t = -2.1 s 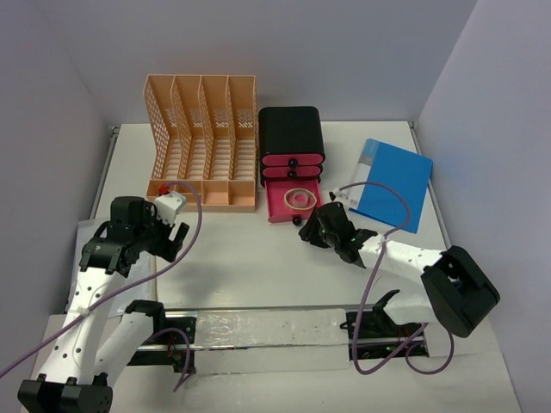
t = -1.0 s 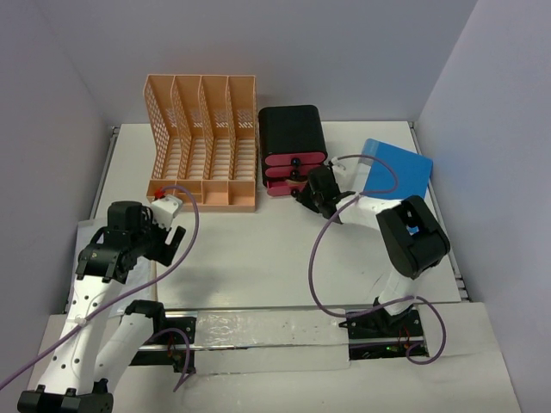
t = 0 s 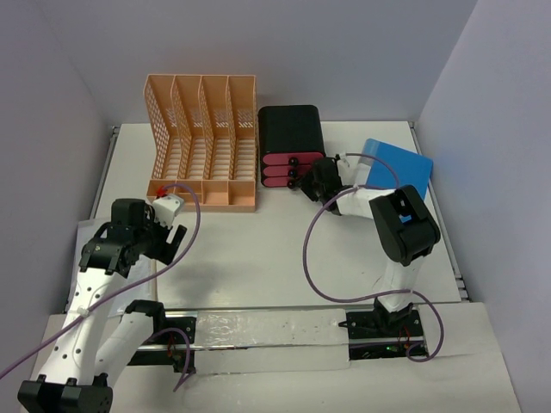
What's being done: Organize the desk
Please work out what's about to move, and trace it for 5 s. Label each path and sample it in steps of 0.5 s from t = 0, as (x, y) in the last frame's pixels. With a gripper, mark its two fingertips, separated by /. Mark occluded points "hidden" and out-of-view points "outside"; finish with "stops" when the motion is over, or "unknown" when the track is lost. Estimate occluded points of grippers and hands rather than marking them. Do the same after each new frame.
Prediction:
blue folder: (390, 185) (390, 185) (389, 182) (388, 174) (389, 164) (390, 156) (400, 137) (388, 79) (265, 80) (246, 78) (236, 82)
robot's left gripper: (152, 236)/(177, 250) (161, 235)/(184, 249) (163, 225)/(185, 239) (163, 221)/(186, 234) (157, 214)/(182, 227) (155, 215)/(180, 227) (154, 205)/(180, 218) (160, 147)/(190, 164) (145, 127)/(177, 145) (162, 125)/(174, 122) (167, 123)/(177, 120)
robot's right gripper: (297, 181)/(302, 187) (338, 205)/(342, 214) (361, 213)/(361, 222) (364, 198)/(364, 206) (367, 172)/(367, 179) (368, 168)/(368, 168) (376, 137)/(376, 137) (360, 113)/(360, 113) (250, 119)/(250, 119) (239, 122)/(239, 122) (232, 125)/(232, 125)

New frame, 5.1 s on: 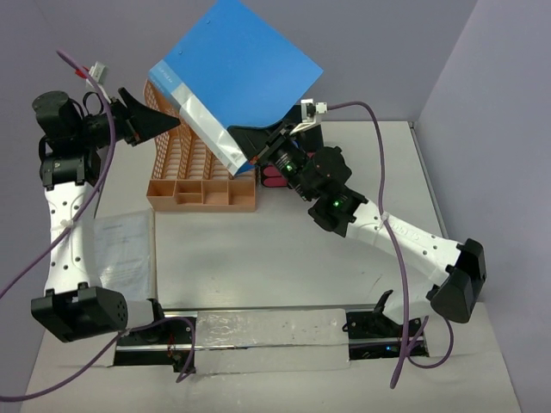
blue folder: (234, 83) (220, 98) (211, 114) (195, 123) (166, 107) (131, 84) (136, 83) (152, 105) (154, 107) (158, 122) (157, 122)
robot's left gripper: (170, 124)/(179, 119) (180, 120)/(187, 112) (189, 130)/(189, 129) (181, 140)/(183, 140) (158, 125)/(160, 126) (124, 113)/(128, 113) (129, 107)/(132, 108) (146, 128)/(149, 128) (149, 131)/(152, 131) (143, 143)/(164, 144) (115, 149)/(147, 155)
robot's right gripper: (229, 127)/(229, 127) (214, 138)/(214, 138) (218, 162)/(218, 162) (211, 190)/(222, 191) (225, 186)/(239, 186) (241, 185)/(257, 184) (253, 185)/(269, 184) (264, 184)/(282, 184) (265, 184)/(283, 184) (269, 189)/(287, 189) (278, 195)/(295, 195)

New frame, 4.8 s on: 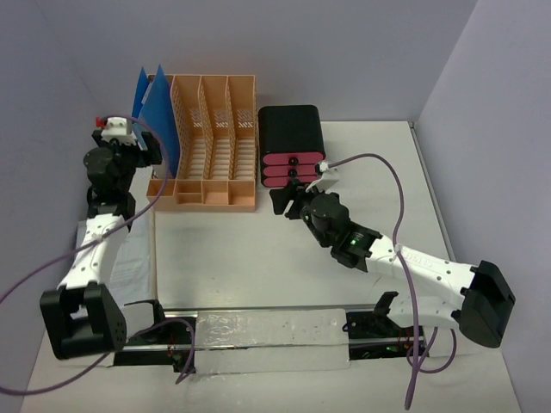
clear document pouch: (112, 268) (112, 268) (109, 266) (103, 262) (96, 256) (103, 228) (115, 174) (137, 116) (141, 89) (157, 88) (168, 99)
robot's left gripper: (128, 136)/(158, 137) (132, 235)/(158, 245) (134, 254)/(158, 268) (118, 255)/(135, 267) (115, 267)/(115, 267) (100, 221)/(100, 221) (106, 193)/(106, 193) (128, 145)/(128, 145) (150, 118)/(150, 118) (162, 111)/(162, 111) (169, 116)/(169, 116)
robot's right gripper: (271, 191)/(289, 191) (283, 198)/(299, 199) (285, 201)/(301, 202) (288, 199)/(304, 201) (311, 197)/(325, 200) (284, 199)/(299, 199) (262, 194)/(277, 193) (268, 195)/(283, 194) (277, 191)/(293, 191) (279, 194)/(298, 193) (282, 192)/(302, 191)

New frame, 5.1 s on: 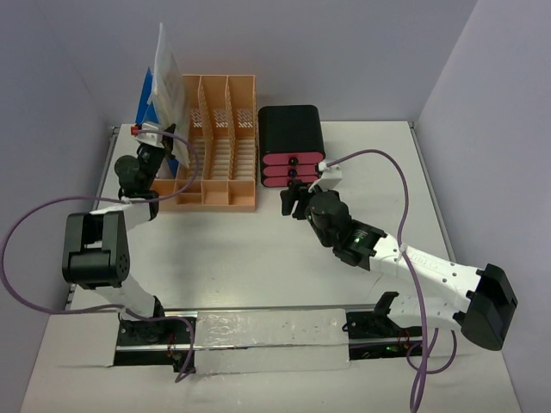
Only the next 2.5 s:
clear document pouch: (170, 101) (185, 115) (192, 119) stops
robot's left gripper: (174, 123)/(174, 123) (187, 138)/(187, 138) (192, 137)/(192, 137) (181, 145)/(202, 154) (145, 121)/(179, 132) (142, 226)/(172, 234)
robot's right gripper: (283, 192)/(302, 191) (283, 192)/(303, 191) (285, 192)/(304, 192) (285, 193)/(307, 193) (317, 199)/(340, 204) (340, 216)/(366, 224)

